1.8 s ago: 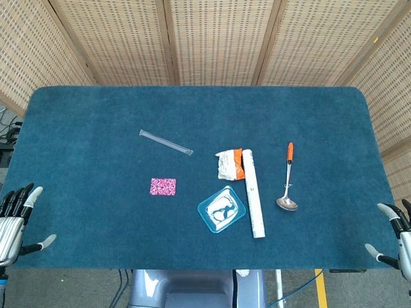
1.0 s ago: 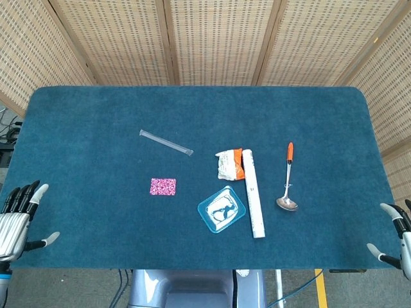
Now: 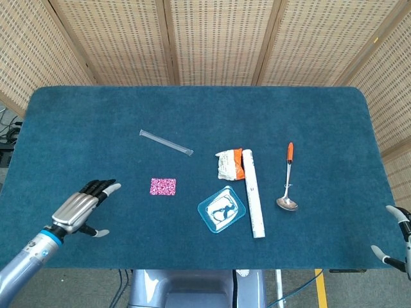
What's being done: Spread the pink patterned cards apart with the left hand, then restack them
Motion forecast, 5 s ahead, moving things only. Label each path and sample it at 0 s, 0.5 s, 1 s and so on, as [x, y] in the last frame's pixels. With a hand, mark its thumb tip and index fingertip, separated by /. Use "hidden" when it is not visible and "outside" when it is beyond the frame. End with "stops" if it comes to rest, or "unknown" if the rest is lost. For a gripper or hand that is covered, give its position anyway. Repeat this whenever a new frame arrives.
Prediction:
pink patterned card: [163, 187] [163, 187] [163, 187] [163, 187] [163, 187] [161, 188] [160, 192] [160, 200] [165, 206] [168, 211] [168, 211]
left robot hand: [109, 232]/[120, 185] [140, 219]/[146, 182] [163, 212]/[165, 183] [172, 213]/[172, 186] [175, 212]/[175, 185] [172, 217]/[172, 189] [169, 223]/[170, 194] [169, 233]/[171, 204] [171, 242]/[175, 211] [173, 245]/[177, 214] [175, 229]/[177, 199]
right robot hand: [372, 246]/[387, 206] [373, 246]/[389, 206] [375, 247]/[391, 207] [377, 248]/[393, 208] [379, 249]/[396, 209] [380, 251]/[398, 211] [381, 252]/[399, 213] [383, 252]/[401, 213] [385, 254]/[404, 214] stops

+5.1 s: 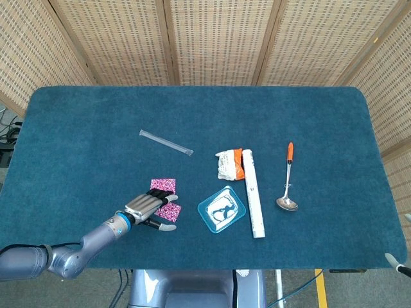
pink patterned card: [162, 191] [161, 191] [153, 191] [141, 191] [136, 192] stops
left robot hand: [176, 227]/[178, 197] [177, 225]/[177, 195] [168, 225]/[169, 196] [157, 224]/[157, 194] [150, 219]/[150, 187] [145, 208]/[146, 177] [153, 198]/[152, 171] [157, 195]/[160, 171] [160, 196]/[165, 173] [163, 197]/[167, 175] [164, 196]/[166, 176]

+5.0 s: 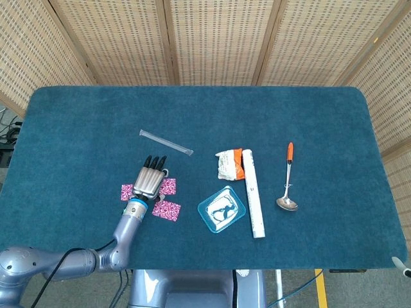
pink patterned card: [163, 187] [163, 187] [163, 187] [162, 187] [163, 188] [168, 203] [166, 208] stops
left robot hand: [164, 196]/[166, 176] [164, 196]/[165, 177] [164, 195]/[165, 178] [162, 195]/[164, 178] [162, 197]/[165, 179] [165, 212]/[170, 194] [163, 217]/[168, 199] [158, 216]/[163, 195] [143, 206]/[147, 185] [135, 201]/[137, 182] [135, 201]/[137, 182]

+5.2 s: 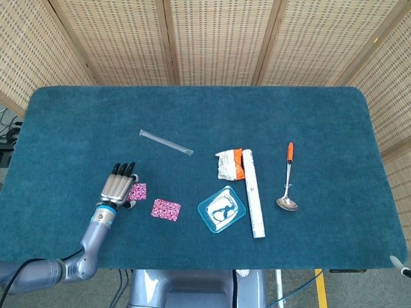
pink patterned card: [134, 192] [134, 192] [134, 192] [134, 192] [136, 192] [144, 193] [158, 202] [167, 209] stops
left robot hand: [136, 201]/[137, 182] [136, 201]/[136, 183] [136, 201]/[136, 183] [136, 200]/[136, 184] [137, 200]/[138, 184] [144, 200]/[146, 185] [157, 211]/[162, 195] [165, 216]/[170, 200] [165, 217]/[171, 200] [163, 217]/[171, 196] [150, 211]/[158, 181]

